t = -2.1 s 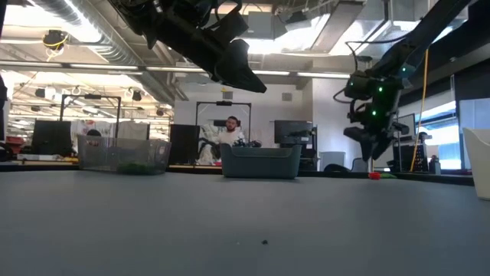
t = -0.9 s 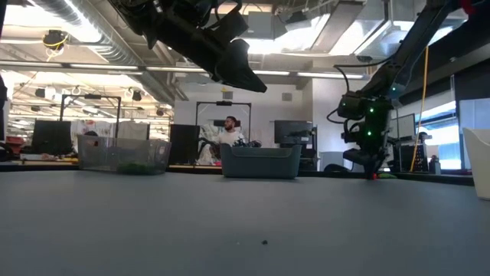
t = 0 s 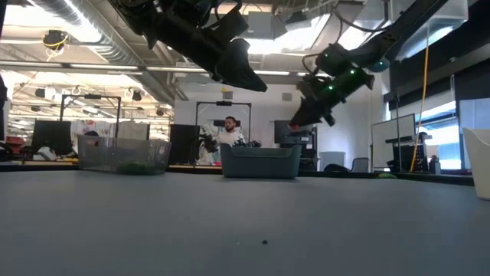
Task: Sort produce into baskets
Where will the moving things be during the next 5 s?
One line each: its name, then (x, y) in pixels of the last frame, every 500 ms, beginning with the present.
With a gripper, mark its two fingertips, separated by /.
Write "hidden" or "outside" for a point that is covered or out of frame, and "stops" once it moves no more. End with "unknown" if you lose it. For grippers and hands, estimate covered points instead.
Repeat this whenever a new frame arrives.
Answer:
small red produce piece: (296, 126) (279, 136) hidden hidden hidden hidden hidden hidden hidden hidden hidden
robot's right gripper: (292, 125)/(293, 126) (276, 133)/(278, 134) (280, 128)/(287, 132) (340, 134)/(347, 129) (374, 159)/(380, 154) (379, 168)/(383, 161) (382, 172)/(385, 166) (384, 172)/(387, 167) (383, 171)/(385, 167) (387, 169)/(388, 166) (378, 160)/(379, 157)

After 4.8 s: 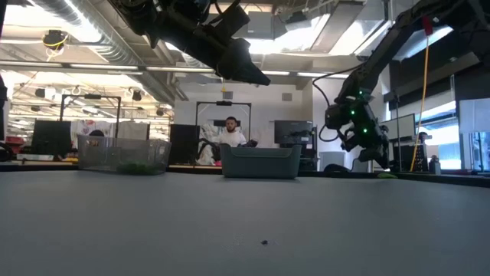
green leaf: (387, 176) (387, 176) (387, 176) (387, 176) (386, 176) (386, 176) (384, 177) (381, 174) (365, 161) (364, 162) (369, 177)
white plastic basket: hidden hidden hidden hidden hidden hidden hidden (482, 106) (465, 50) (466, 64) (472, 140)
robot's right gripper: (385, 168)/(386, 166) (363, 157)/(367, 156) (377, 175)/(391, 170) (375, 178)/(390, 174) (376, 178)/(391, 174) (374, 179)/(385, 178) (379, 180)/(383, 179) (377, 177)/(381, 177) (356, 155)/(359, 155) (361, 162)/(364, 162) (362, 179)/(366, 178)

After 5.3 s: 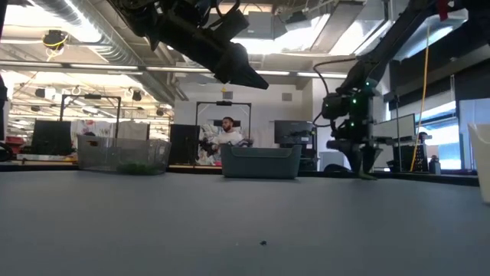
green leaf: (367, 176) (367, 176) (364, 176) (362, 176) (363, 150) (377, 107) (436, 67) hidden hidden hidden hidden
robot's left gripper: (263, 83)/(267, 85) (263, 83)/(266, 86) (263, 83)/(267, 85) (263, 82)/(267, 85) (263, 83)/(266, 85) (263, 84)/(266, 86) (264, 83)/(267, 85) (269, 77)/(271, 79) (272, 71)/(275, 71) (264, 53)/(264, 52) (260, 57)/(260, 57)
robot's right gripper: (356, 176)/(365, 175) (358, 167)/(367, 164) (358, 177)/(366, 173) (359, 180)/(360, 180) (358, 153)/(358, 153) (377, 112)/(378, 112) (438, 73)/(438, 74) outside outside (397, 60)/(393, 65) (344, 71)/(344, 71)

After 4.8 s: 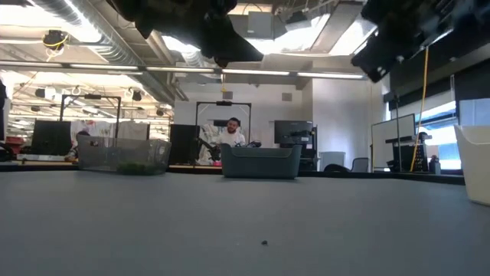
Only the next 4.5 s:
robot's left gripper: (261, 55)/(261, 55) (246, 64)/(246, 64) (194, 50)/(194, 50) (153, 78)/(153, 78) (133, 72)/(133, 72) stops
robot's right gripper: (354, 61)/(354, 62) (351, 84)/(351, 85) (361, 78)/(361, 78) (365, 80)/(365, 81) (369, 90)/(368, 91) (371, 105)/(371, 106) (371, 106)/(371, 106) (371, 106)/(371, 106) (375, 95)/(375, 96) (381, 91)/(381, 92)

